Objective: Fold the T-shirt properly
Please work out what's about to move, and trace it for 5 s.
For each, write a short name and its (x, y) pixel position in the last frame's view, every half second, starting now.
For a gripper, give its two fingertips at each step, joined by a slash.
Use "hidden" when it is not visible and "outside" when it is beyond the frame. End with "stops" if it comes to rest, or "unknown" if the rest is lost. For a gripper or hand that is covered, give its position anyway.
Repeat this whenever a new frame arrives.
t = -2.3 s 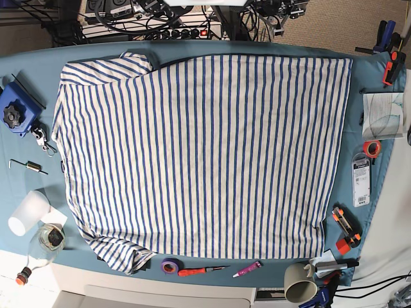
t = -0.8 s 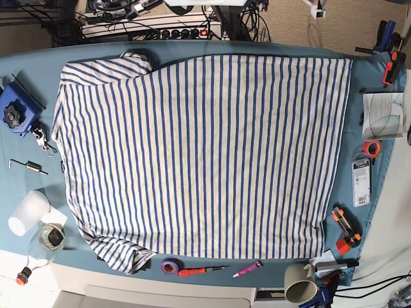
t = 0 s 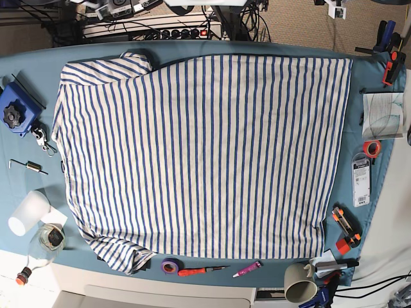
robot's left gripper: (318, 5)/(318, 5) (318, 10)/(318, 10) (320, 25)/(319, 25) (323, 42)/(323, 42) (329, 44)/(320, 42) (329, 45)/(320, 43) (329, 46)/(320, 44) (329, 46)/(320, 44) (329, 46)/(320, 44) (329, 61)/(319, 58) (341, 71)/(324, 69)
robot's right gripper: outside (122, 12)/(114, 16) (121, 26)/(112, 31) (124, 40)/(115, 42) (107, 52)/(98, 54) (48, 61)/(41, 59) (68, 58)/(60, 57) (80, 50)/(63, 50) (72, 70)/(56, 67) (80, 66)/(66, 63) (80, 65)/(66, 62)

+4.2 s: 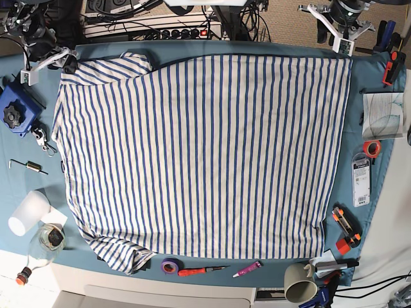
blue-striped white T-shirt: (200, 158) (200, 158) (200, 158) (200, 158) (200, 159) (199, 157) (195, 152) (194, 146) (194, 151) (194, 161) (195, 172)
robot's left gripper: (329, 46)/(320, 44) (332, 68)/(316, 64) (340, 64)/(323, 62) (351, 76)/(333, 74) (342, 82)/(330, 82) (335, 70)/(333, 70) (331, 62)/(329, 62) (339, 62)/(337, 62) (338, 83)/(336, 82) (347, 92)/(345, 91) (353, 117)/(351, 117)
robot's right gripper: (77, 65)/(63, 62) (80, 65)/(66, 62) (80, 64)/(66, 62) (80, 64)/(66, 61) (80, 64)/(66, 61) (72, 63)/(71, 63) (42, 71)/(41, 71) (36, 67)/(35, 67) (31, 74)/(30, 74) (34, 98)/(33, 97) (31, 112)/(31, 112)

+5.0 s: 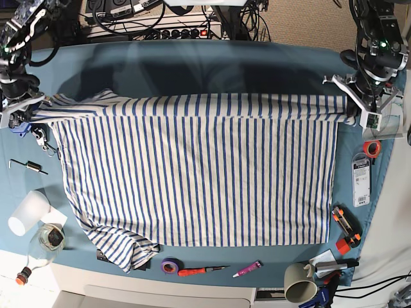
blue-striped white T-shirt: (195, 172) (195, 177) (196, 182) (196, 186) stops
robot's left gripper: (353, 117)/(351, 117) (354, 144)/(352, 144) (352, 162)/(350, 162) (335, 175)/(334, 175) (335, 178)/(333, 178) (331, 183)/(329, 183) (332, 184)/(328, 183) (337, 189)/(323, 188) (355, 159)/(342, 160) (341, 149)/(329, 150) (342, 153)/(327, 154)
robot's right gripper: (31, 112)/(31, 112) (35, 133)/(35, 133) (50, 164)/(50, 164) (53, 169)/(52, 169) (49, 178)/(49, 178) (51, 185)/(51, 184) (53, 186)/(48, 185) (40, 202)/(32, 199) (32, 172)/(24, 168) (32, 156)/(25, 151) (32, 156)/(25, 151)

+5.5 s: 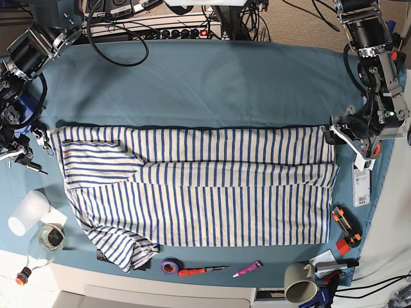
robot's left gripper: (342, 143)/(327, 144) (340, 145)/(325, 146) (330, 145)/(316, 146) (330, 145)/(315, 146) (330, 145)/(315, 146) (325, 145)/(323, 146) (333, 143)/(331, 143) stops
robot's right gripper: (33, 156)/(26, 151) (33, 153)/(26, 148) (49, 149)/(42, 145) (70, 141)/(63, 136) (75, 137)/(69, 133) (73, 133)/(72, 133) (73, 131)/(72, 131) (65, 130)/(55, 125) (60, 133)/(50, 128) (49, 135)/(38, 130) (62, 127)/(52, 121)

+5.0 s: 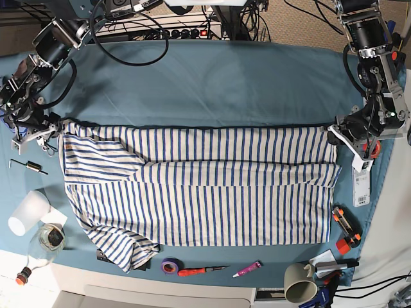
blue-striped white T-shirt: (197, 187) (197, 187) (197, 187) (197, 182) (196, 162) (200, 139) (203, 127) stops
robot's left gripper: (332, 144)/(330, 144) (332, 144)/(330, 144) (324, 143)/(323, 143) (335, 141)/(333, 141) (338, 118)/(337, 118) (354, 91)/(352, 90) (361, 80)/(360, 80) (365, 81)/(356, 80) (370, 105)/(357, 103) (372, 134)/(359, 132) (346, 128)/(332, 124)
robot's right gripper: (62, 127)/(52, 121) (72, 130)/(63, 125) (69, 127)/(67, 126) (61, 127)/(59, 126) (49, 97)/(47, 97) (54, 77)/(52, 76) (56, 68)/(54, 67) (60, 71)/(53, 69) (40, 90)/(33, 88) (35, 144)/(27, 142) (75, 198)/(66, 197)

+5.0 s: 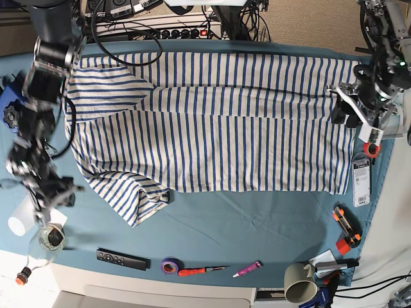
robot's left gripper: (346, 128)/(332, 124) (341, 129)/(327, 125) (341, 129)/(327, 125) (341, 130)/(327, 125) (341, 135)/(328, 131) (341, 135)/(328, 131) (341, 135)/(328, 131) (341, 135)/(328, 131) (342, 137)/(328, 133) (354, 178)/(341, 177) (342, 192)/(329, 188)
robot's right gripper: (75, 198)/(66, 197) (101, 191)/(93, 191) (102, 187)/(101, 187) (88, 196)/(88, 196) (96, 161)/(95, 161) (102, 155)/(98, 156) (90, 196)/(78, 197) (96, 187)/(86, 185) (119, 184)/(109, 181) stops

